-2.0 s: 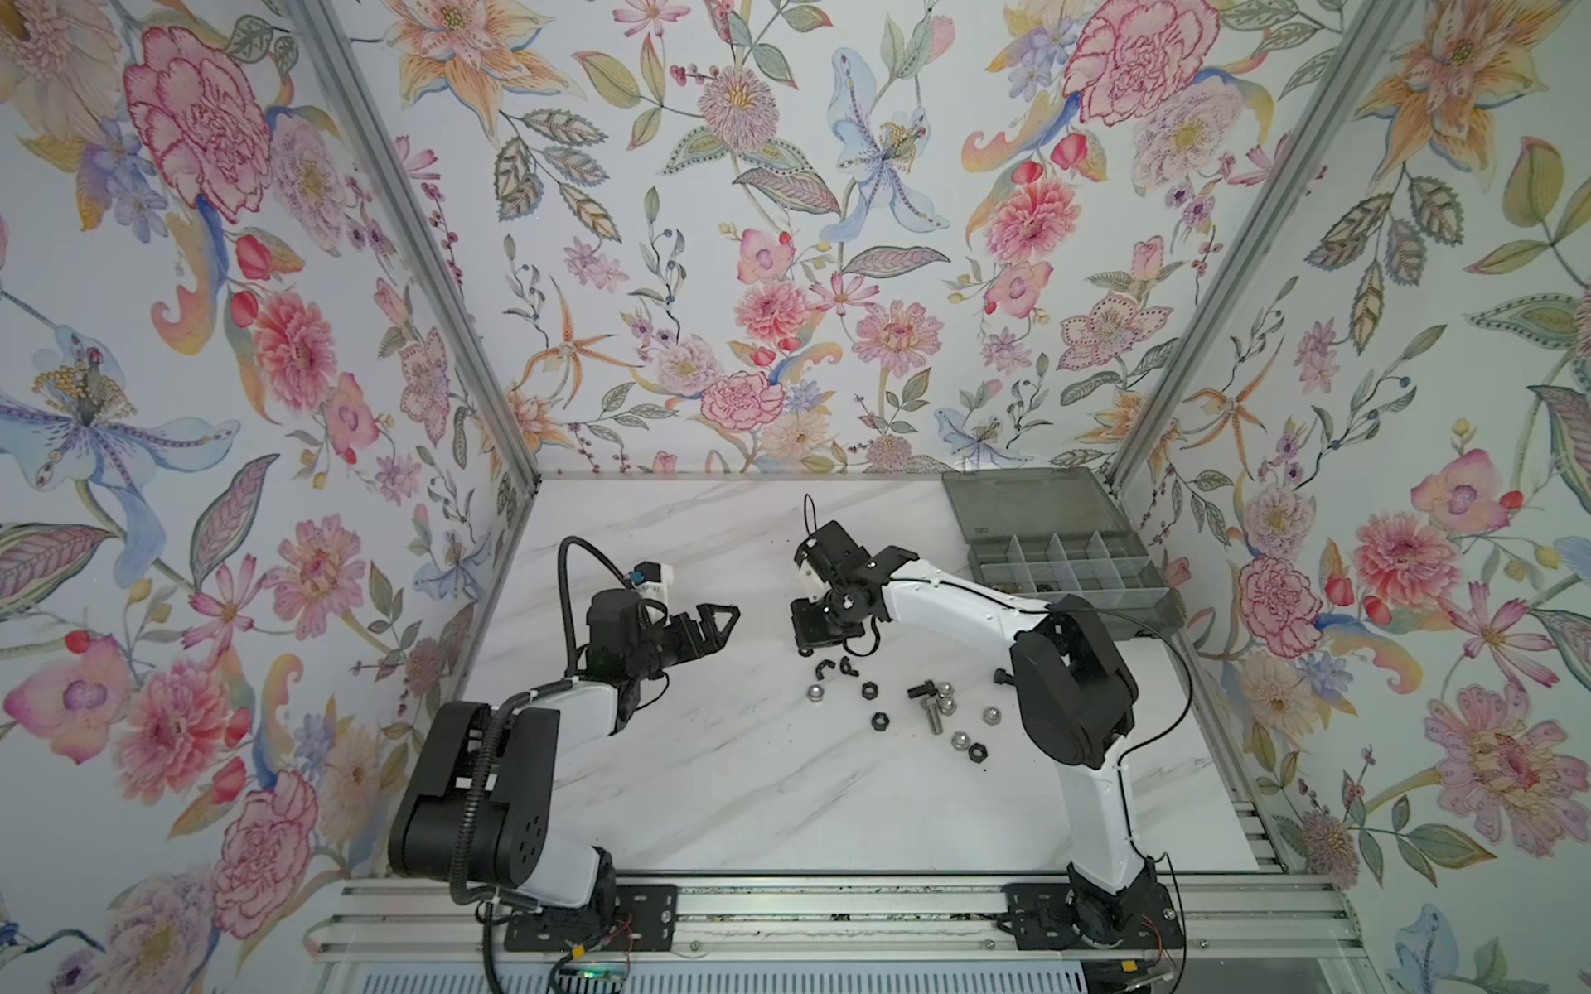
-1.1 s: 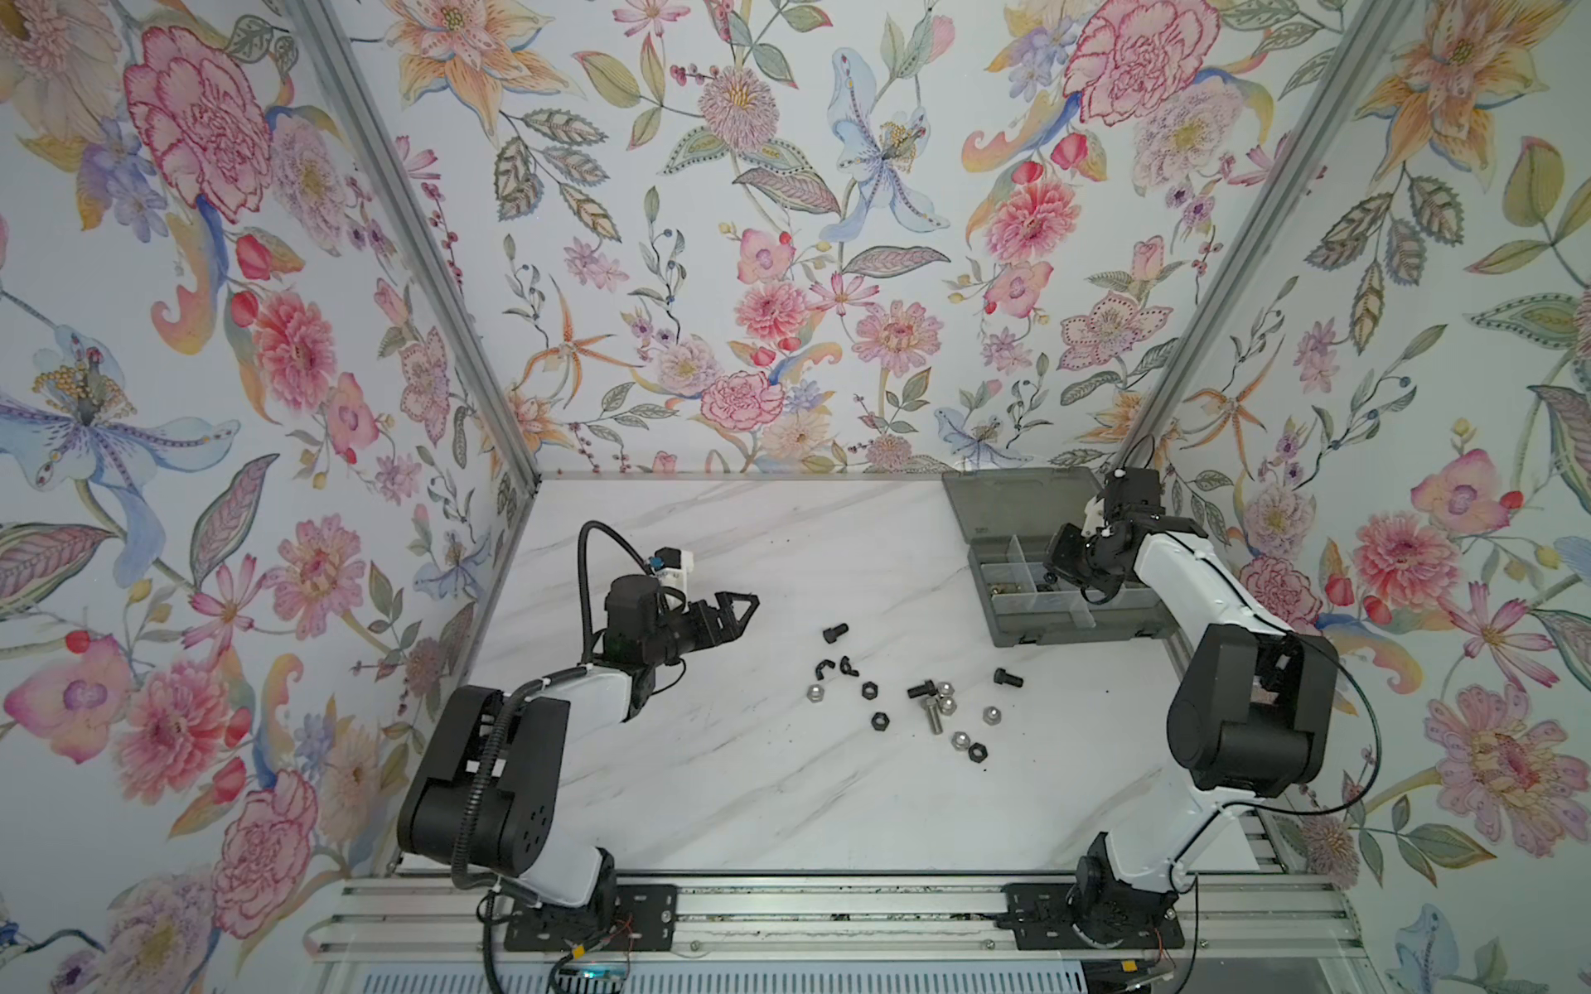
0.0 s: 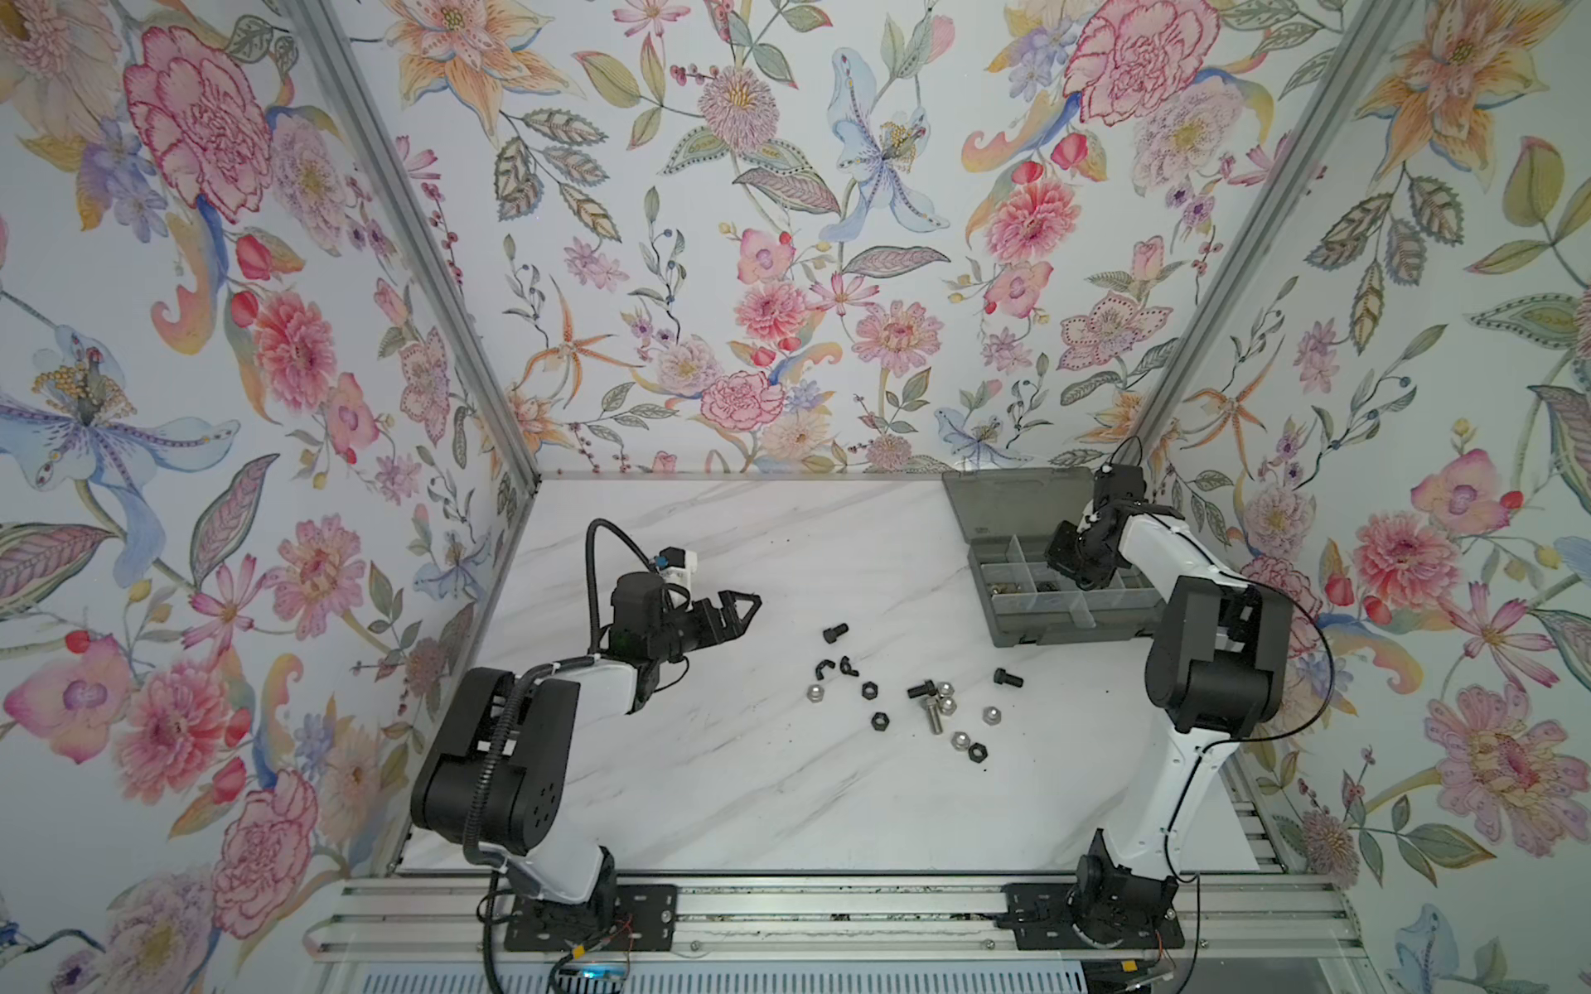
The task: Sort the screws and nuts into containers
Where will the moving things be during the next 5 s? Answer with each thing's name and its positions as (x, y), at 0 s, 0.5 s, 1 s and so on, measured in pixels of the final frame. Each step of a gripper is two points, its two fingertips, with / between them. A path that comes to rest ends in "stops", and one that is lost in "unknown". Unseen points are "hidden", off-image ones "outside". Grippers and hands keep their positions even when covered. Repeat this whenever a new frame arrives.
black wing nut: (848, 666) (848, 666) (848, 666) (848, 666) (848, 666) (848, 666) (848, 666) (850, 665) (854, 663) (857, 661) (945, 586)
robot's right gripper: (1050, 563)/(1061, 570) (1029, 556)/(1046, 564) (911, 600)/(931, 601) (849, 643)/(867, 641) (835, 653)/(849, 651) (836, 662)/(848, 660) (837, 662)/(848, 660) (837, 662)/(848, 661) (841, 666)/(848, 665) (847, 660)/(848, 660) (942, 579)/(943, 580)

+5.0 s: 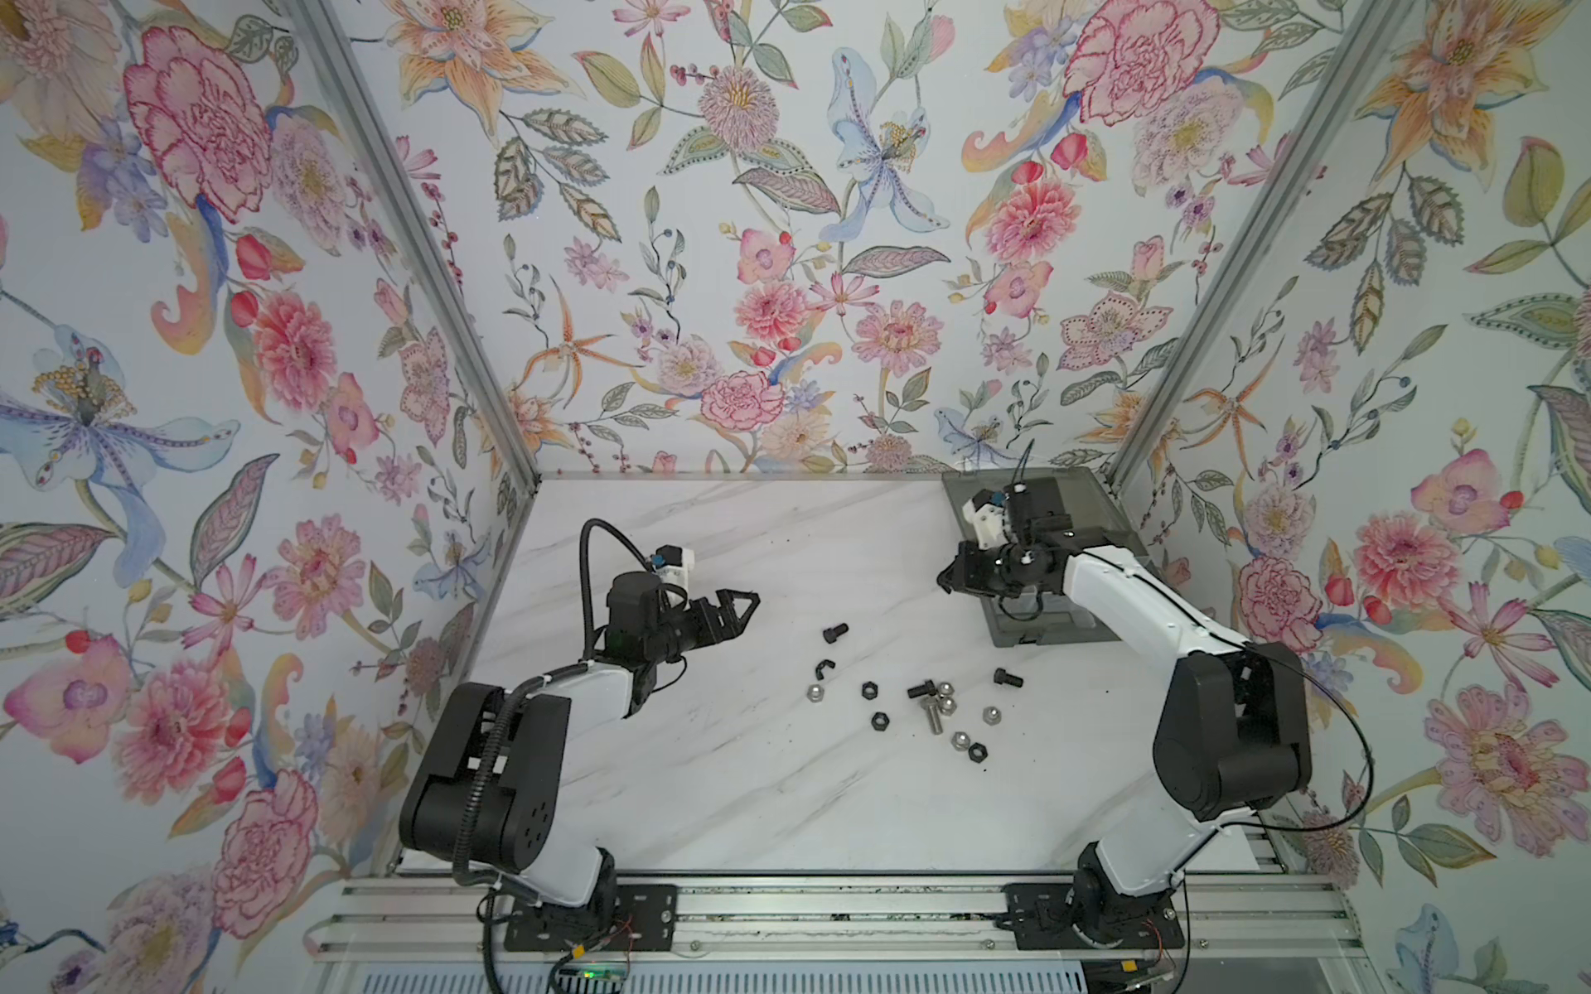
black wing nut: (945, 586) (1066, 572) (1057, 579) (1053, 583) (1049, 586) hidden (1049, 586) stops
robot's right gripper: (942, 579)/(943, 580) (1064, 561)/(1066, 562) (1055, 571)/(1056, 572) (1050, 568)/(1059, 573) (1006, 552)/(1022, 558) (898, 619)/(919, 624) (835, 662)/(857, 666) (808, 648)/(828, 657) (808, 659)/(828, 668) stops

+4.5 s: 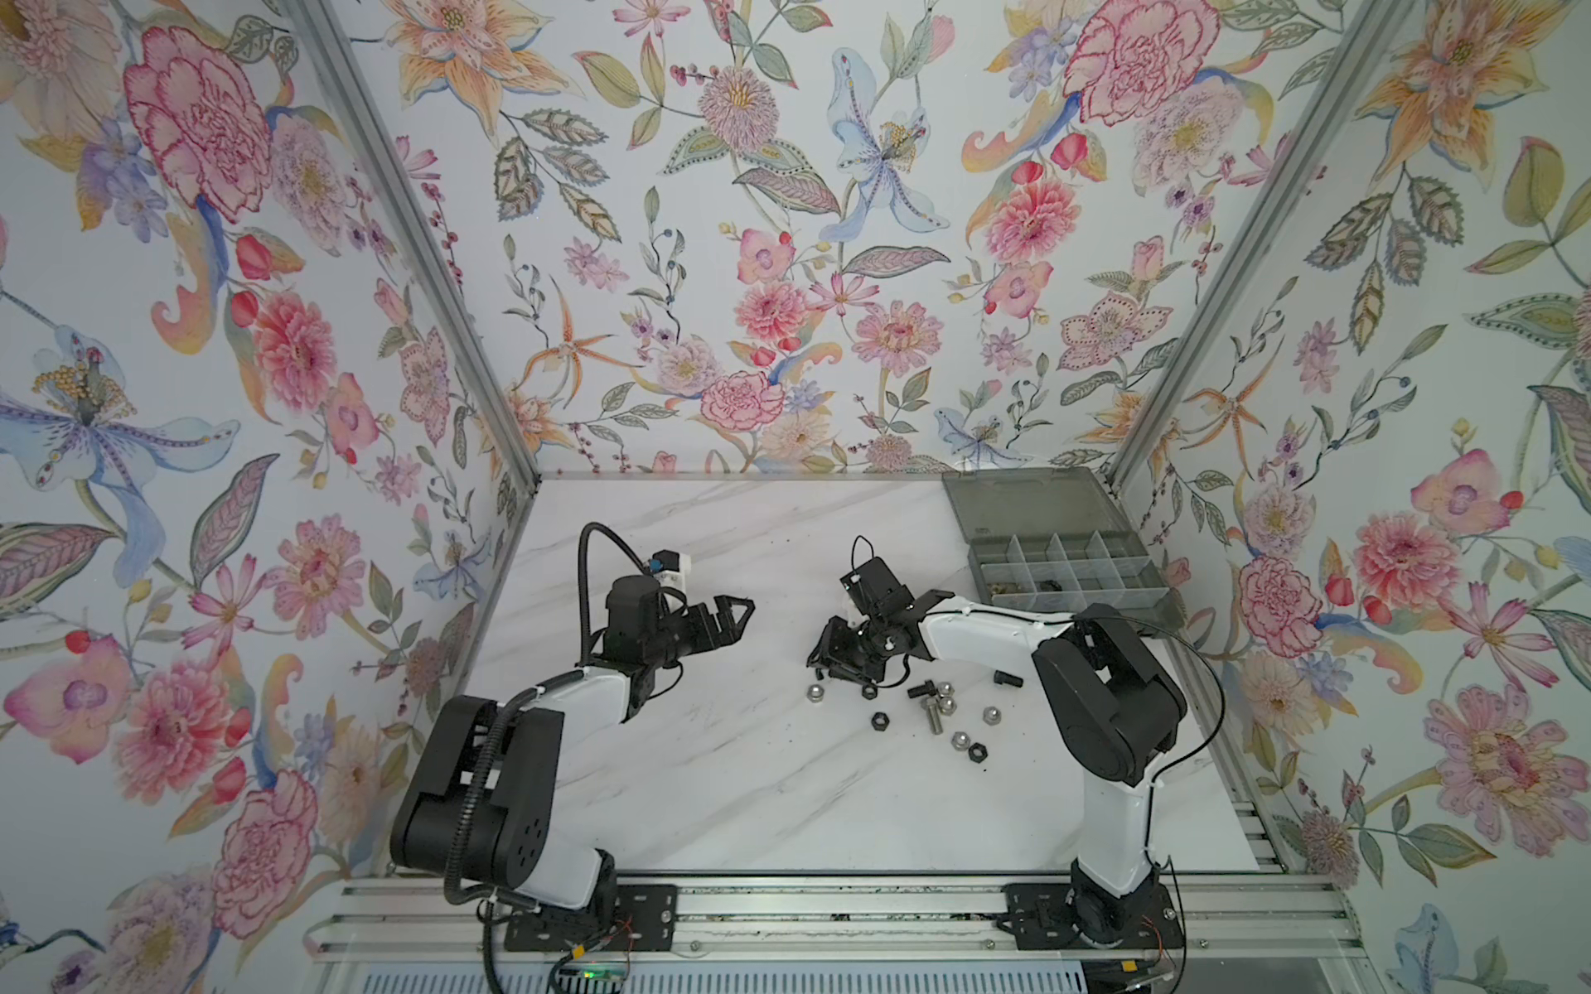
black wing nut: (823, 668) (822, 668) (821, 668) (820, 667) (819, 665) (828, 655) (894, 615) (1000, 587) (1055, 576) stops
robot's right gripper: (808, 662)/(828, 672) (810, 666)/(826, 674) (808, 663)/(821, 670) (812, 663)/(820, 667) (813, 660)/(818, 662) (819, 656)/(821, 657) (885, 609)/(886, 609) (1023, 580)/(1024, 582) (1068, 573)/(1069, 574) (1050, 572)/(1051, 573) (1042, 567)/(1057, 580)

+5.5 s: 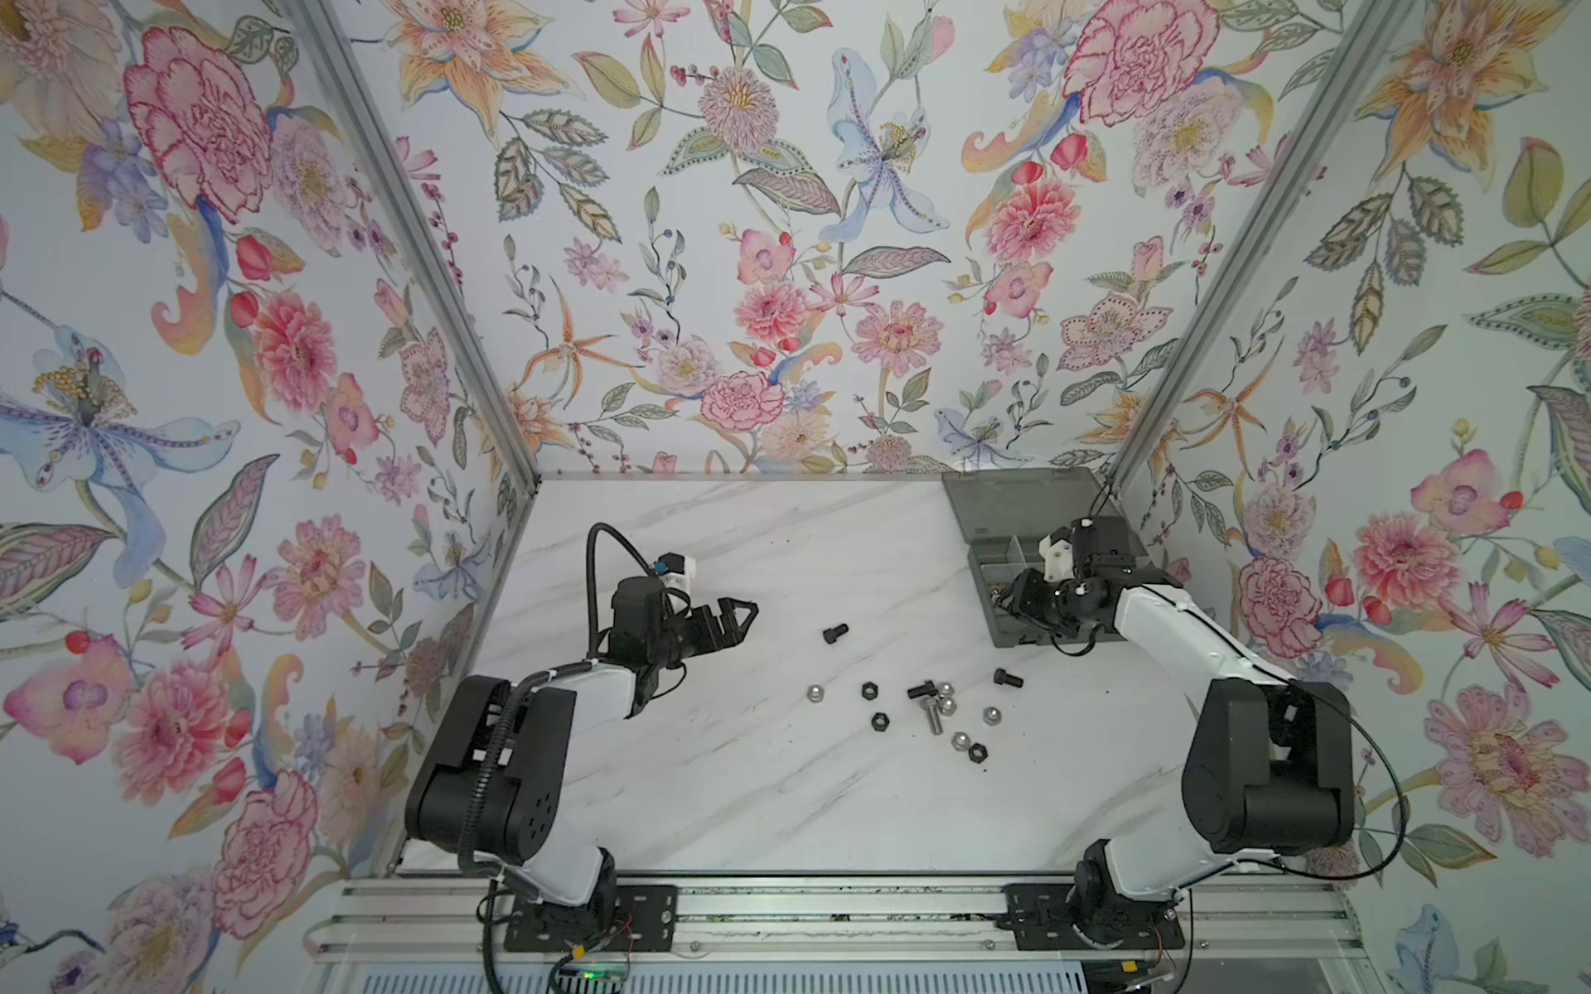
robot's right gripper: (997, 603)/(1016, 613) (926, 645)/(948, 650) (870, 663)/(895, 665) (855, 668)/(880, 669) (852, 682)/(878, 681) (854, 690)/(878, 688) (860, 691)/(874, 690) (873, 668)/(885, 667) (1024, 564)/(1035, 570) (1086, 558)/(1097, 565) (1086, 564)/(1096, 571)

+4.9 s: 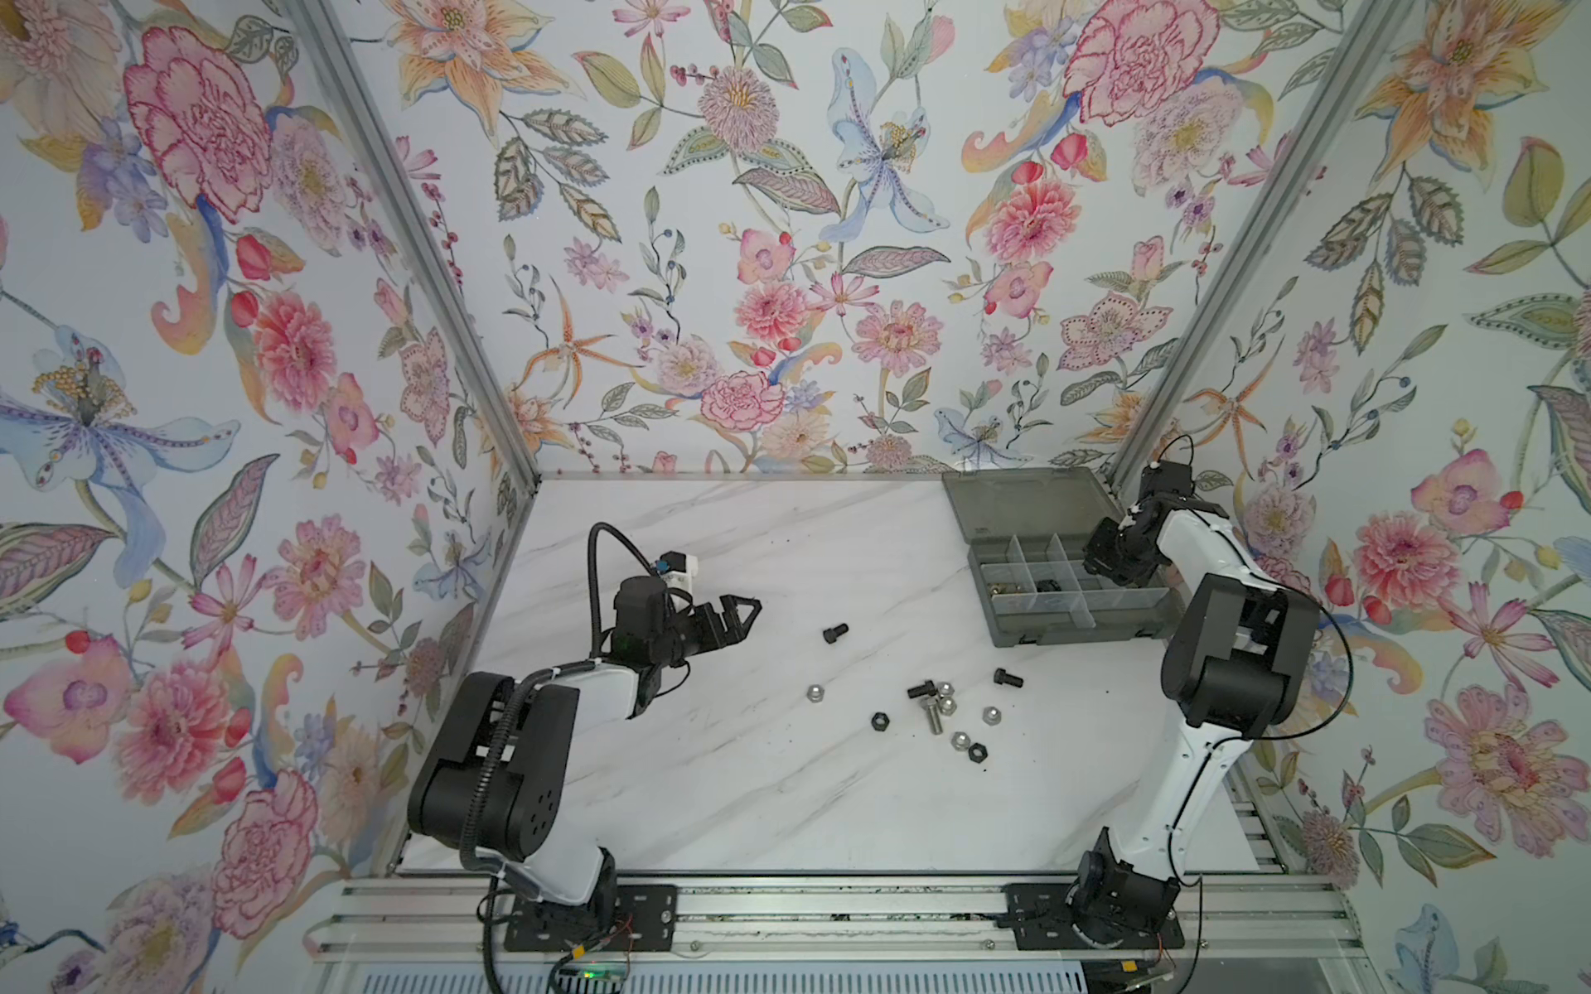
robot's right gripper: (1088, 562)/(1098, 568) (1084, 562)/(1100, 573) (1095, 542)/(1113, 555) (1000, 619)/(1023, 629) (915, 682)/(943, 684) (877, 715)/(909, 721) (869, 713)/(901, 722) (870, 719)/(900, 727) (867, 717)/(891, 724) stops

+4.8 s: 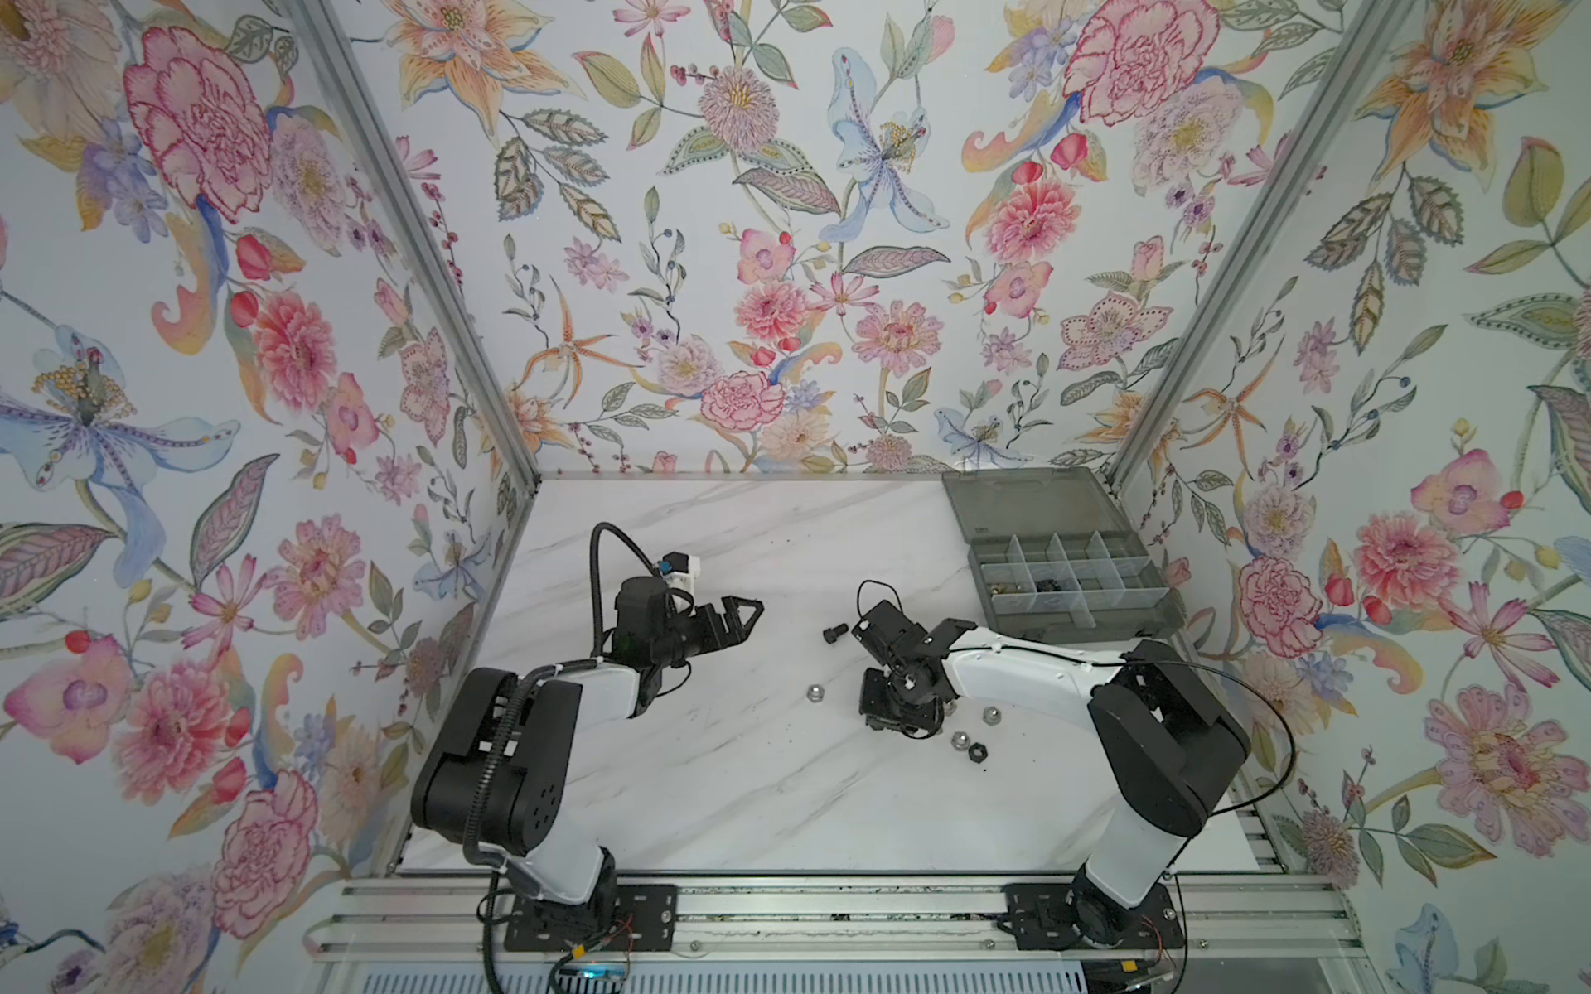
robot's right gripper: (870, 719)/(885, 723) (870, 720)/(883, 723) (895, 666)/(907, 668) (1069, 591)/(1080, 598) (1122, 571)/(1132, 579) (1105, 564)/(1115, 571) stops

